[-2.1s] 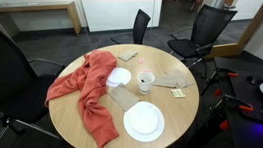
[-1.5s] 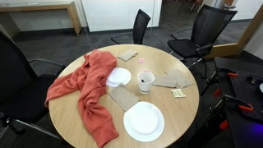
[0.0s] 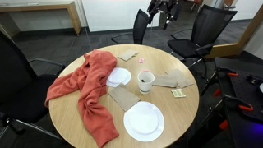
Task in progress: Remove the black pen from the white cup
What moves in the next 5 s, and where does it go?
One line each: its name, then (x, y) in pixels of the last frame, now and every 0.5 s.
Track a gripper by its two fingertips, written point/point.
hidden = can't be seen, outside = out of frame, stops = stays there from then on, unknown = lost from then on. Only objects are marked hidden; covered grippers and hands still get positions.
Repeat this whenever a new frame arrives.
gripper: (149, 24)/(163, 29) (147, 30)/(162, 35) (146, 33)/(161, 38) (141, 44)/(158, 49) (141, 52)/(158, 58) (142, 54)/(159, 59) (142, 61)/(158, 67) (142, 68)/(156, 73) (141, 72)/(151, 76) (142, 75)/(149, 78) (142, 77)/(149, 79)

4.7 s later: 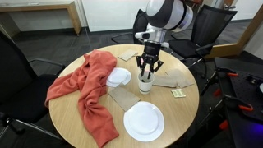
black pen: (145, 86) (145, 86) (145, 86) (145, 86) (145, 84) (141, 74) (141, 60) (146, 48) (152, 45) (155, 51) (156, 58)
gripper: (142, 76)/(149, 78) (142, 77)/(148, 80) (141, 79)/(147, 81) (141, 81)/(146, 82) (142, 81)/(144, 82) (140, 73)/(142, 74) (139, 57)/(142, 59) (144, 41)/(147, 42) (153, 39)/(155, 41) (154, 49)/(155, 50) (156, 56)/(157, 57)

